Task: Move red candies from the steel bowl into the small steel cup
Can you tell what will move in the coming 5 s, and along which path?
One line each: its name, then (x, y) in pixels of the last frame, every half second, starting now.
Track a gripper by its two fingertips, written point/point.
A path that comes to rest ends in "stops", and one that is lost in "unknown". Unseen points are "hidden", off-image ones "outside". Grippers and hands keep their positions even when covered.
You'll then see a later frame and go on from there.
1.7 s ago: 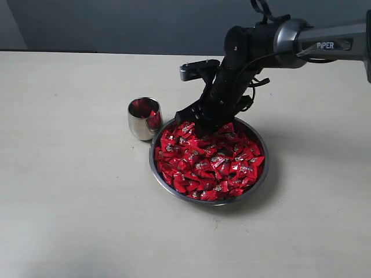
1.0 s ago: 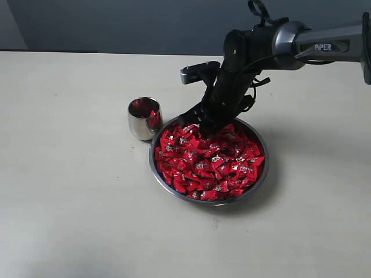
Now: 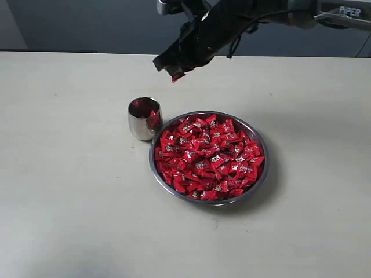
red wrapped candy: (178, 76) (155, 90) (149, 104) (148, 105) (147, 112) stops
robot's right gripper: (168, 73)/(175, 70) (143, 89)/(149, 85) (140, 103)/(145, 99) (139, 100)/(144, 96) (137, 101)/(146, 95) (147, 71)/(147, 71) (210, 88)/(210, 88) (226, 112)/(226, 112) (226, 106)/(226, 106) (227, 106)/(227, 106) (225, 130)/(225, 130)

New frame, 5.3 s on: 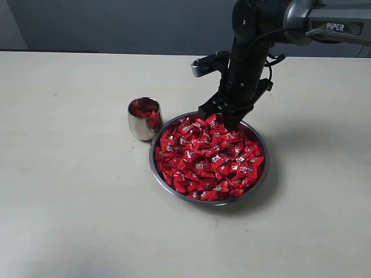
red wrapped candy: (231, 138) (231, 138) (231, 138) (233, 138) (233, 138) (233, 139) (233, 140) (231, 132) (220, 96) (167, 76) (145, 95)
robot's right gripper: (227, 132)/(227, 132) (221, 137)/(237, 130) (219, 146)/(234, 139) (221, 146)/(236, 139) (221, 146)/(236, 139) (219, 145)/(234, 138) (221, 146)/(231, 141) (225, 143)/(233, 140) (214, 102)/(222, 98) (156, 72)/(163, 69) (140, 103)/(146, 98)

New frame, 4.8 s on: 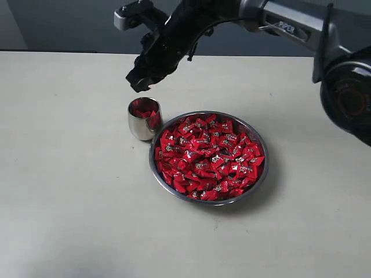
red wrapped candy: (144, 87) (146, 108) (144, 108) (144, 109) (144, 111) stops
robot's right gripper: (132, 89)/(138, 84) (142, 107)/(147, 102) (136, 105)/(142, 100) (132, 109)/(145, 99) (144, 90)/(145, 90) (202, 89)/(202, 89) (201, 125)/(201, 125) (190, 149)/(190, 149) (188, 147)/(188, 147) (182, 134)/(182, 134) (183, 139)/(183, 139)

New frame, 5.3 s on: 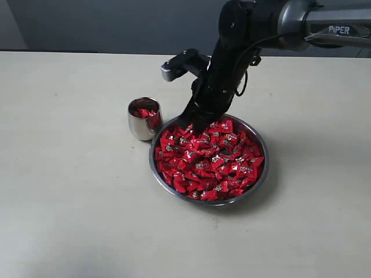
red wrapped candy: (190, 155) (190, 155) (190, 155) (191, 150) (191, 147) (190, 147) (186, 147) (189, 145) (182, 117) (169, 93) (147, 93)
robot's right gripper: (194, 133)/(195, 132) (185, 157)/(185, 157) (188, 150)/(189, 150) (176, 154)/(196, 147) (177, 163)/(198, 160) (177, 161)/(199, 161) (177, 163)/(187, 164) (184, 162)/(191, 162) (181, 126)/(186, 126) (171, 92)/(174, 91) (143, 97)/(144, 96)

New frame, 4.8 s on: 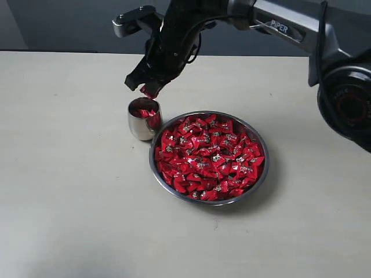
red wrapped candy: (149, 92) (142, 97) (141, 95) (147, 108) (149, 112) hidden (149, 112) (149, 112) (149, 112) hidden hidden
robot's right gripper: (147, 95)/(149, 94) (138, 100)/(139, 100) (139, 96)/(140, 95) (136, 102)/(146, 95) (139, 99)/(143, 97) (157, 58)/(157, 58) (168, 43)/(168, 43) (200, 73)/(200, 73) (238, 114)/(238, 114) (235, 125)/(235, 125) (220, 133)/(220, 133)

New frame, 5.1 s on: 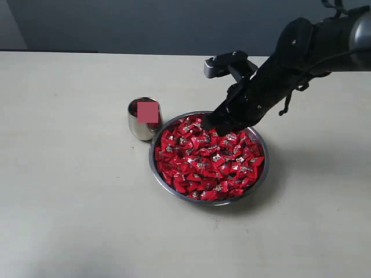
red wrapped candy: (201, 141) (201, 141) (201, 141) (202, 141) (203, 142) (204, 143) (205, 132) (208, 103) (175, 67) (154, 79) (141, 98)
robot's right gripper: (216, 133)/(216, 133) (199, 133)/(199, 132) (191, 135)/(197, 130) (191, 150)/(206, 141) (191, 148)/(206, 139) (192, 152)/(206, 144) (195, 150)/(203, 146) (200, 115)/(208, 110) (160, 59)/(169, 56) (138, 80)/(146, 77) (128, 99)/(137, 95)

